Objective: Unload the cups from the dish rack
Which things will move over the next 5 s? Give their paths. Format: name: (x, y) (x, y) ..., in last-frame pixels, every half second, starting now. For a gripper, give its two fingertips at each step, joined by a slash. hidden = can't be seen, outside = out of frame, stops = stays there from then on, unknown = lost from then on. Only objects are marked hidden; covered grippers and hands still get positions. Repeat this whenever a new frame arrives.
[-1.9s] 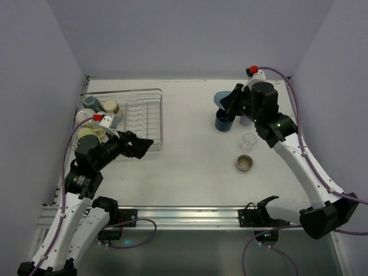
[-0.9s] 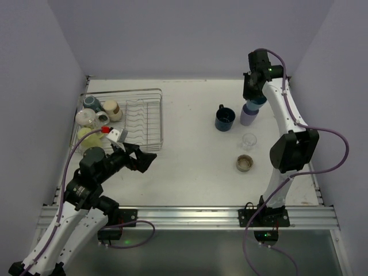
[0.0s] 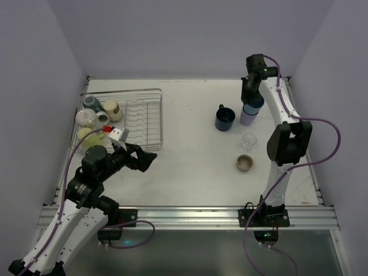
pale yellow mug: (90, 139) (90, 139) (90, 139) (90, 139) hidden (93, 140) (95, 139) (108, 135) (131, 129) (153, 124) (159, 129)
robot's left gripper: (140, 146)/(156, 154) (139, 146)/(155, 152) (130, 139)/(149, 141) (88, 140)/(108, 129) (83, 145)/(101, 134) (80, 142)/(99, 132) (81, 142)/(97, 134) (89, 138)/(105, 131) (105, 131)/(120, 125) (145, 124)/(153, 121) (153, 129)/(158, 126)
robot's right gripper: (246, 103)/(246, 103) (242, 104)/(248, 104) (231, 99)/(249, 102) (206, 129)/(221, 129) (203, 128)/(216, 127) (202, 128)/(216, 127) (202, 129)/(215, 127) (201, 130)/(214, 127) (193, 134)/(204, 129) (169, 147)/(177, 139) (165, 133)/(172, 128)

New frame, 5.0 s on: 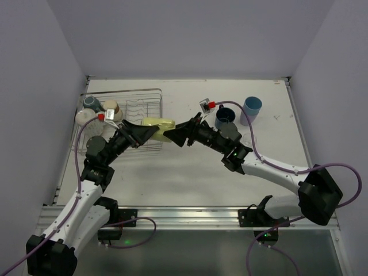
pale yellow mug: (159, 129) (159, 128) (186, 125) (198, 113) (198, 117) stops
robot's left gripper: (153, 129)/(158, 127) (154, 129)/(158, 128) (133, 126)/(150, 130) (128, 134)/(147, 137) (124, 134)/(144, 136) (111, 128)/(132, 125) (81, 127)/(99, 115) (74, 121)/(91, 109) (76, 118)/(94, 107) (78, 123)/(95, 113) (79, 123)/(95, 113)
robot's right gripper: (164, 133)/(170, 128) (158, 136)/(158, 135) (183, 127)/(185, 127) (191, 113)/(193, 113) (189, 121)/(194, 119) (182, 115)/(199, 109) (184, 124)/(200, 116) (180, 125)/(195, 116) stops

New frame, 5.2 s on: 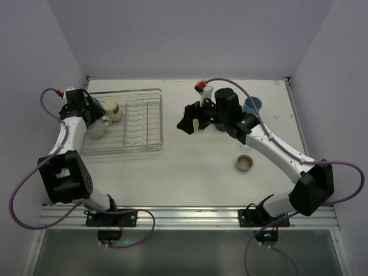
white patterned mug with orange interior: (95, 124) (109, 125) (132, 117) (150, 115) (158, 124) (163, 132) (183, 143) (206, 141) (220, 141) stops
robot's left gripper: (80, 126)/(97, 115) (87, 129)/(103, 118) (119, 114)/(132, 106) (140, 115)/(149, 109) (145, 123)/(151, 118) (148, 128)/(150, 121) (149, 134)/(156, 133) (130, 136)/(146, 140) (129, 143)/(146, 146) (124, 136)/(142, 135) (102, 106)/(119, 97)
robot's right gripper: (178, 125)/(191, 117) (177, 125)/(189, 118) (166, 136)/(174, 130) (164, 134)/(172, 127) (162, 135)/(168, 126) (160, 142)/(160, 140) (183, 146)/(183, 145) (206, 138)/(208, 138) (212, 142)/(214, 142) (205, 136)/(222, 132) (206, 138)/(222, 133)

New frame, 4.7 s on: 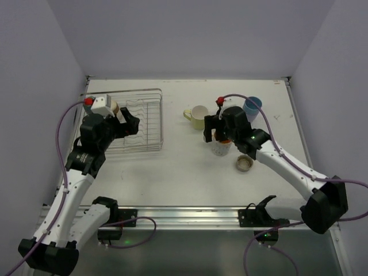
grey-teal mug: (94, 108) (94, 108) (94, 108) (94, 108) (95, 110) (96, 112) (107, 111) (134, 119) (163, 134) (174, 141) (186, 144)
robot's left gripper: (119, 122)/(139, 119) (89, 104)/(106, 93) (82, 106)/(99, 96) (84, 106)/(99, 98) (84, 106)/(98, 98) (83, 111)/(97, 102) (83, 108)/(96, 97) (124, 116)/(132, 109) (152, 127)/(156, 123) (164, 134)/(166, 132) (147, 118)/(160, 118)
robot's right gripper: (205, 133)/(223, 129) (205, 139)/(220, 134) (201, 141)/(217, 135) (201, 141)/(216, 135) (201, 140)/(216, 134) (199, 142)/(213, 135) (193, 141)/(205, 134) (177, 136)/(187, 133) (175, 135)/(183, 137) (175, 134)/(175, 134) (182, 143)/(183, 143)

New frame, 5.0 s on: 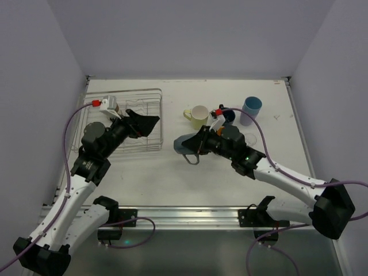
cream tumbler with brown band: (113, 110) hidden (113, 110) (112, 110) (113, 111) (137, 118) (162, 134) (173, 138) (203, 153) (212, 168) (212, 170)
robot's left gripper: (145, 117)/(158, 117) (126, 117)/(145, 112) (108, 106)/(126, 98) (102, 109)/(118, 102) (104, 109)/(115, 104) (125, 118)/(131, 114) (153, 136)/(155, 136) (159, 142)/(161, 141) (136, 132)/(152, 136) (130, 143)/(148, 149) (130, 145)/(148, 151)
robot's right gripper: (183, 143)/(184, 143) (181, 140)/(182, 139) (175, 146)/(182, 142) (172, 141)/(188, 133) (179, 141)/(195, 132) (178, 142)/(188, 138) (173, 140)/(179, 139) (172, 140)/(172, 140) (201, 151)/(201, 151) (207, 171)/(207, 171) (196, 176)/(210, 169)

